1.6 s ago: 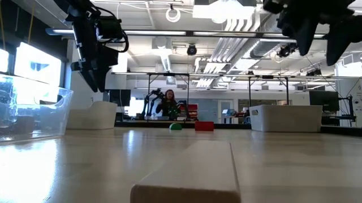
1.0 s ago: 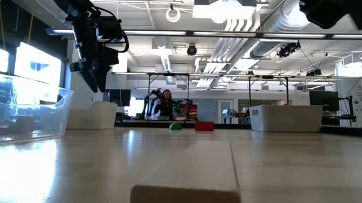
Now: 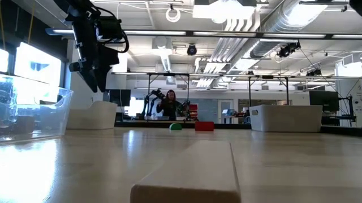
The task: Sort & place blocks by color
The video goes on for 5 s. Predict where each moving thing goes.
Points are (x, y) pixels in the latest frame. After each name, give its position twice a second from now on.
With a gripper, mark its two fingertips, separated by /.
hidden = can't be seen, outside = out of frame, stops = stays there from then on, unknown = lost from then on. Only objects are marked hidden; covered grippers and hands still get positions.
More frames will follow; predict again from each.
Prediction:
robot's left gripper: (96, 91)/(103, 91) (96, 91)/(103, 91) (96, 91)/(103, 91) (96, 91)/(103, 91) (96, 91)/(103, 91) (99, 91)/(106, 90) (101, 91)/(108, 89) (98, 90)/(104, 87) (94, 86)/(99, 80) (73, 78)/(79, 69) (60, 75)/(64, 64)

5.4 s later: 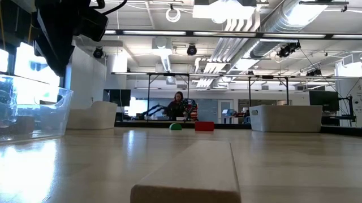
short wooden block: hidden hidden hidden hidden hidden (336, 65) (256, 47) (229, 39) (202, 32) (180, 24) (172, 22)
robot's left gripper: (61, 75)/(64, 65) (62, 76)/(66, 66) (62, 76)/(66, 66) (62, 76)/(67, 66) (71, 76)/(75, 66) (107, 58)/(110, 42) (125, 44)/(128, 24) (135, 33)/(134, 12) (140, 26)/(135, 6) (150, 25)/(144, 9) (160, 35)/(161, 19)
robot's right gripper: outside outside outside outside outside outside/(347, 79) (240, 45)/(238, 47) (194, 30)/(198, 34) (184, 19)/(188, 24) (176, 29)/(181, 32) (167, 21)/(171, 23)

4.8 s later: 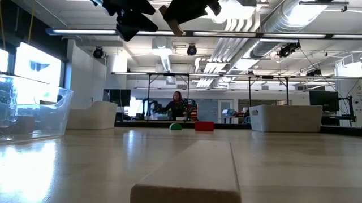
short wooden block: (171, 20) (173, 25) (171, 29) (171, 31) (171, 32) (170, 33) (170, 34) (152, 38) (119, 43) (55, 45) (26, 62)
robot's left gripper: (156, 30)/(154, 15) (169, 25)/(172, 8) (169, 33)/(174, 18) (169, 33)/(172, 25) (169, 33)/(169, 31) (168, 33)/(169, 31) (169, 33)/(169, 31) (161, 42)/(162, 41) (123, 39)/(124, 38) (57, 43)/(57, 41) (8, 53)/(6, 51)
robot's right gripper: (166, 20)/(171, 23) (169, 26)/(172, 27) (167, 29)/(171, 30) (166, 30)/(170, 31) (167, 31)/(171, 32) (166, 30)/(171, 32) (163, 28)/(172, 32) (164, 24)/(175, 29) (164, 15)/(174, 26) outside/(167, 20) outside/(165, 8)

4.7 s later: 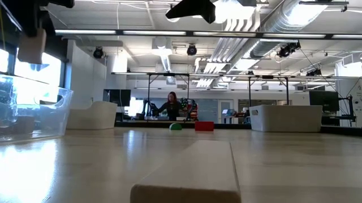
short wooden block: (32, 45) (23, 73) (14, 100) (6, 128) stops
long wooden block: (195, 173) (195, 173) (195, 173) (195, 173) (195, 173) (195, 173) (195, 173) (195, 173) (195, 173) (193, 173) (173, 170)
robot's left gripper: (38, 41)/(37, 39) outside outside outside outside outside outside outside outside outside outside
robot's right gripper: outside/(167, 16) outside/(164, 6) outside outside outside outside outside (269, 58)/(189, 63) (248, 135)/(181, 127) (256, 172)/(191, 161) (236, 171)/(210, 166)

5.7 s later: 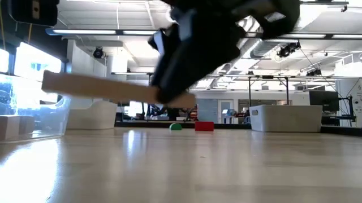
long wooden block: (119, 90) (107, 47) (103, 16) (104, 7) (105, 8) (99, 16) (83, 37) (51, 35) (13, 61) (6, 71) hidden
robot's left gripper: outside (75, 5)/outside (87, 13)/outside (86, 13)/outside (90, 6)/outside (93, 11)/(93, 6) (70, 32)/(69, 29) (45, 23)/(44, 19) outside outside outside
robot's right gripper: (167, 102)/(158, 102) (135, 59)/(136, 60) (121, 23)/(126, 25) (124, 19)/(130, 20) (122, 18)/(128, 19) (118, 17)/(128, 18) (115, 9)/(131, 15) outside (130, 5)/(144, 11) (145, 28)/(157, 31) (153, 47)/(165, 49)

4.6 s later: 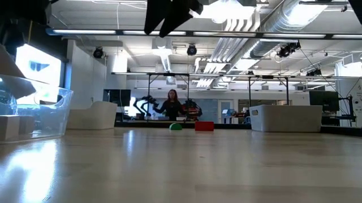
long wooden block: (6, 72) hidden hidden (16, 119) (25, 125) stops
robot's left gripper: outside outside outside (23, 54)/(19, 41) (93, 36)/(94, 23) (113, 31)/(117, 22) (113, 37)/(119, 29) (113, 40)/(119, 32) stops
robot's right gripper: (148, 34)/(160, 36) (156, 51)/(167, 53) (175, 67)/(184, 66) (189, 77)/(195, 76) (201, 83)/(205, 85) (204, 85)/(206, 87) (202, 90)/(205, 92) (210, 103)/(210, 104) (208, 113)/(206, 113) (205, 116)/(203, 116) (206, 125)/(205, 124)

